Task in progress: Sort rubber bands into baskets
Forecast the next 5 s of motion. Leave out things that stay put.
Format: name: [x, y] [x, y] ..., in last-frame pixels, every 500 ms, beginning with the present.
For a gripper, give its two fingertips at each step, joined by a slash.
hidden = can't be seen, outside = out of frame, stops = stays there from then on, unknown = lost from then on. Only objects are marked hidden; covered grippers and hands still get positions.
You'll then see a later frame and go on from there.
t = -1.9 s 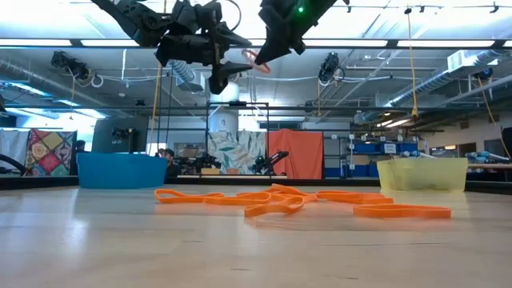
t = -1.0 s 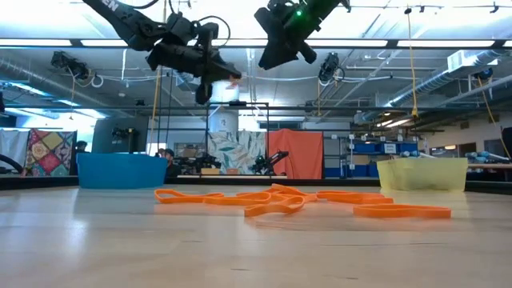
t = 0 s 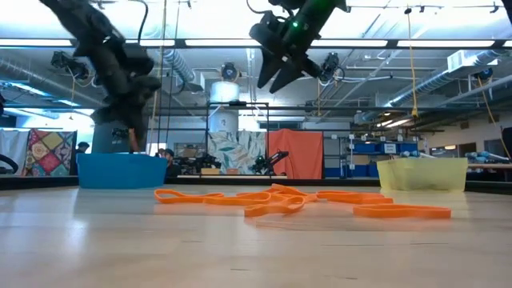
orange rubber band: [288, 190] [288, 190] [287, 190] [287, 190] [286, 190] [288, 182] [261, 74] [258, 42] [260, 42] [262, 45] [264, 51]
orange rubber band: [274, 191] [274, 191] [273, 191] [271, 191] [270, 191] [268, 183] [242, 74] [242, 42] [245, 40] [246, 42] [244, 50]
robot's left gripper: [144, 134]/[144, 134] [119, 174]/[131, 168] [126, 134]/[141, 123] [131, 108]/[147, 91] [142, 103]/[158, 86] [167, 95]/[178, 77] [211, 30]/[214, 4] [229, 34]/[232, 5] [238, 41]/[241, 24] [241, 24]/[241, 24] [241, 31]/[241, 31]
robot's right gripper: [260, 88]/[272, 93] [253, 116]/[265, 126] [249, 169]/[264, 174] [247, 177]/[250, 174] [268, 207]/[268, 204] [263, 182]/[263, 182] [242, 62]/[242, 62] [236, 27]/[236, 28] [236, 28]/[236, 29] [236, 31]/[236, 31] [241, 42]/[241, 42]

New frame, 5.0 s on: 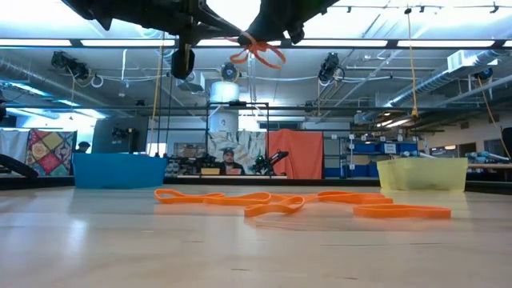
orange rubber band: [264, 51] [268, 62] [270, 68] [262, 130] [254, 191] [251, 192] [248, 192] [248, 192] [248, 192] [241, 148] [220, 78]
orange rubber band: [244, 50] [241, 58] [231, 76] [227, 134] [222, 191] stops
robot's left gripper: [241, 31]/[241, 31] [232, 37]/[232, 37] [198, 34]/[198, 34] [161, 86]/[161, 86] [156, 87]/[156, 87] [149, 78]/[149, 78] [145, 72]/[145, 72] [153, 73]/[153, 73] [159, 69]/[159, 67] [186, 69]/[188, 64] [210, 76]/[218, 55]
robot's right gripper: [241, 42]/[241, 42] [244, 53]/[244, 54] [241, 53]/[244, 60] [240, 138]/[246, 144] [259, 193]/[264, 193] [236, 164]/[240, 168] [255, 88]/[257, 90] [247, 152]/[250, 154] [256, 196]/[258, 195] [240, 131]/[240, 131] [226, 67]/[226, 67]

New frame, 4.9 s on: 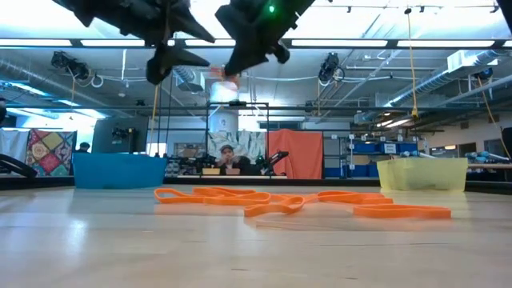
orange rubber band: [225, 76] [203, 88] [181, 100] [133, 148] hidden hidden hidden hidden hidden hidden hidden
orange rubber band: [222, 191] [222, 191] [222, 191] [222, 191] [222, 191] [222, 191] [222, 191] [224, 191] [220, 147] [203, 107] [200, 86]
orange rubber band: [260, 195] [260, 195] [260, 195] [260, 195] [260, 195] [260, 195] [260, 195] [252, 195] [242, 195] stops
orange rubber band: [347, 195] [347, 195] [347, 195] [347, 195] [347, 195] [337, 188] [342, 194] stops
robot's left gripper: [210, 65]/[215, 43] [213, 88]/[219, 75] [181, 100]/[181, 100] [133, 136]/[138, 135] [143, 145]/[160, 140] [174, 133]/[188, 123] [172, 126]/[182, 114] [172, 127]/[180, 116] [184, 117]/[188, 101] [196, 107]/[199, 89] [195, 104]/[197, 93]
robot's right gripper: [228, 75]/[228, 75] [222, 61]/[222, 61] [217, 79]/[226, 85] [238, 120]/[250, 125] [332, 184]/[332, 179] [291, 177]/[294, 178] [225, 181]/[233, 182] [226, 200]/[228, 198] [223, 150]/[223, 150] [203, 91]/[203, 91] [199, 69]/[199, 69]

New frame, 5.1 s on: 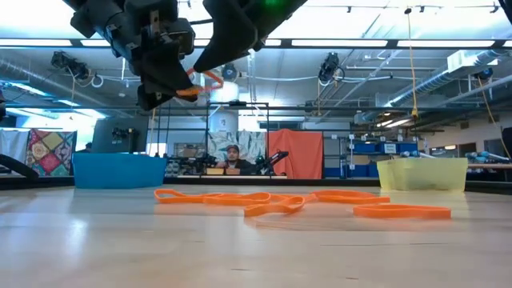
orange rubber band: [200, 82] [171, 118] [145, 131] hidden hidden hidden hidden hidden hidden hidden hidden
robot's left gripper: [195, 99]/[196, 96] [174, 127]/[174, 127] [144, 143]/[145, 143] [115, 144]/[116, 144] [109, 145]/[121, 146] [132, 122]/[142, 117] [161, 94]/[169, 84] [163, 88]/[168, 77] [168, 87]/[172, 76] [192, 96]/[196, 84] [199, 117]/[205, 107]
robot's right gripper: [199, 68]/[199, 68] [201, 79]/[206, 82] [218, 126]/[226, 132] [223, 150]/[230, 158] [218, 158]/[225, 164] [234, 200]/[238, 201] [226, 180]/[227, 180] [233, 179]/[240, 181] [245, 203]/[246, 204] [232, 116]/[232, 116] [233, 172]/[237, 174]

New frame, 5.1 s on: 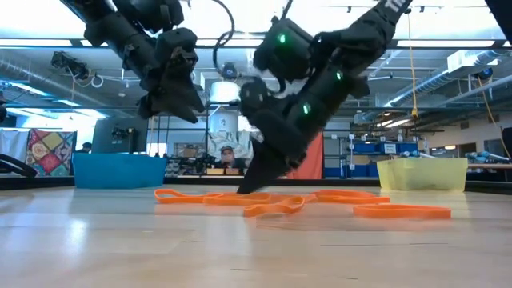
orange rubber band: [236, 195] [238, 195] [231, 138] [216, 103] [221, 96] [215, 101] [203, 114] [190, 128] [151, 132] [116, 138] [102, 146]
robot's left gripper: [197, 120]/[203, 110] [192, 126]/[199, 116] [215, 102]/[220, 89] [213, 108]/[217, 98] [213, 103]/[215, 90] [221, 99]/[225, 82] [220, 92]/[220, 91] [192, 125]/[192, 125] [145, 133]/[145, 133] [113, 133]/[113, 133] [100, 140]/[104, 140]
robot's right gripper: [239, 191]/[244, 192] [252, 215]/[252, 215] [237, 133]/[237, 133] [221, 94]/[221, 94] [225, 81]/[225, 81] [226, 83]/[226, 83] [226, 75]/[226, 75] [238, 98]/[241, 100] [299, 128]/[300, 129] [321, 150]/[322, 151] [328, 126]/[332, 130]

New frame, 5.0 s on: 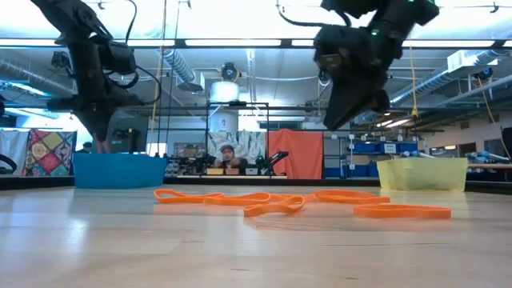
orange rubber band: [342, 194] [342, 194] [342, 194] [340, 177] [327, 107] [288, 45] [282, 40] [281, 32] [282, 31] [223, 120] [183, 144]
orange rubber band: [355, 199] [355, 199] [356, 199] [359, 199] [370, 200] stops
robot's left gripper: [100, 140]/[104, 140] [98, 140]/[112, 139] [157, 97]/[165, 90] [181, 68]/[185, 60] [225, 42]/[225, 29] [257, 35]/[255, 18] [268, 36]/[267, 5] [267, 36]/[268, 14] [268, 27]/[268, 26] [212, 111]/[212, 111] [179, 130]/[180, 130]
robot's right gripper: [328, 126]/[332, 130] [351, 132]/[354, 137] [336, 165]/[333, 166] [365, 217]/[360, 213] [323, 114]/[323, 114] [285, 44]/[285, 44] [280, 39]/[280, 39] [277, 30]/[278, 31] [277, 28]/[279, 30] [304, 83]/[311, 90] [349, 125]/[353, 136]

